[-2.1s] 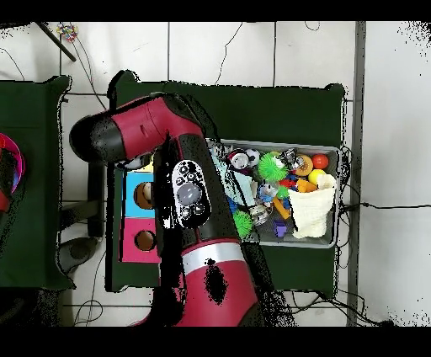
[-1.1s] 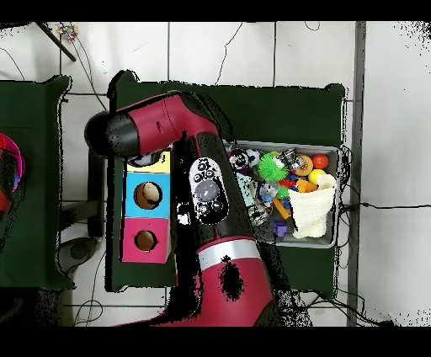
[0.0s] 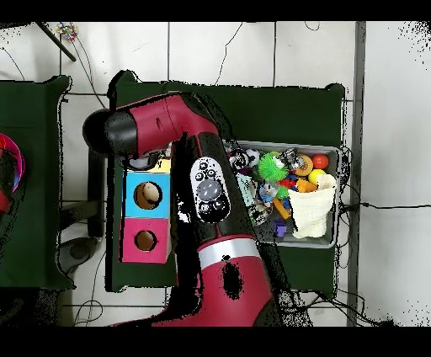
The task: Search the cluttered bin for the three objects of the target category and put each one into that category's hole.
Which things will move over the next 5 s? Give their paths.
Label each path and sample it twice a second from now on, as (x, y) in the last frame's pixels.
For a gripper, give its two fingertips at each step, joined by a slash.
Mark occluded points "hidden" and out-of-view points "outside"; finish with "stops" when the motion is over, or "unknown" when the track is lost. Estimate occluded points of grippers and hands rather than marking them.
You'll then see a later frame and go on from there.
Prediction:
gripper: (167, 151)/(167, 151) (165, 151)/(165, 151) (164, 153)/(164, 153) (164, 154)/(164, 154) (164, 153)/(164, 153) (163, 153)/(163, 153) (163, 152)/(163, 152) (161, 152)/(161, 152) (161, 152)/(161, 152) (155, 155)/(155, 155) (150, 156)/(150, 156)

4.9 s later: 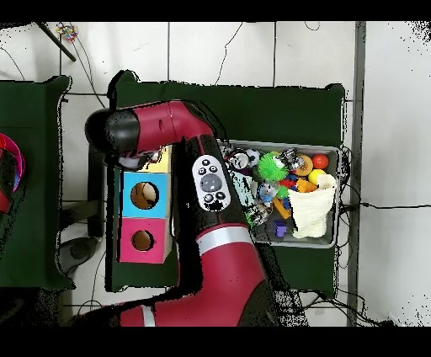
gripper: (149, 156)/(149, 156) (152, 155)/(152, 155) (151, 152)/(151, 152) (152, 151)/(152, 151) (151, 146)/(151, 146) (157, 130)/(157, 130) (187, 111)/(187, 111) (217, 106)/(217, 106) (229, 99)/(229, 99) (225, 90)/(225, 90) (217, 87)/(217, 87)

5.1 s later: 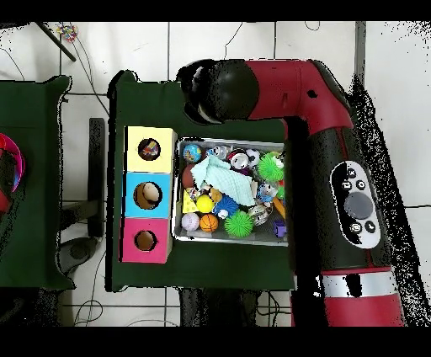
gripper: (214, 85)/(214, 85) (214, 83)/(214, 83) (213, 82)/(219, 84) (208, 82)/(223, 87) (208, 93)/(224, 97) (217, 114)/(232, 117) (225, 128)/(239, 131) (224, 151)/(237, 155) (222, 160)/(236, 163) (216, 154)/(229, 157) (210, 169)/(222, 172)

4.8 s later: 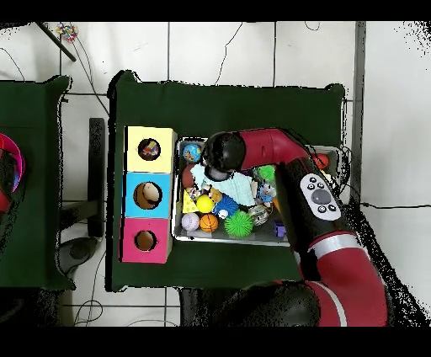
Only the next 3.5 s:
light blue cloth: (224, 181) (224, 186) (224, 187) (226, 188) (239, 171) (255, 160) (259, 153) (259, 153)
gripper: (212, 162)/(225, 165) (211, 173)/(222, 176) (219, 177)/(219, 177) (226, 176)/(226, 176) (246, 154)/(246, 154) (267, 135)/(278, 138) (298, 135)/(298, 135) (295, 142)/(295, 142)

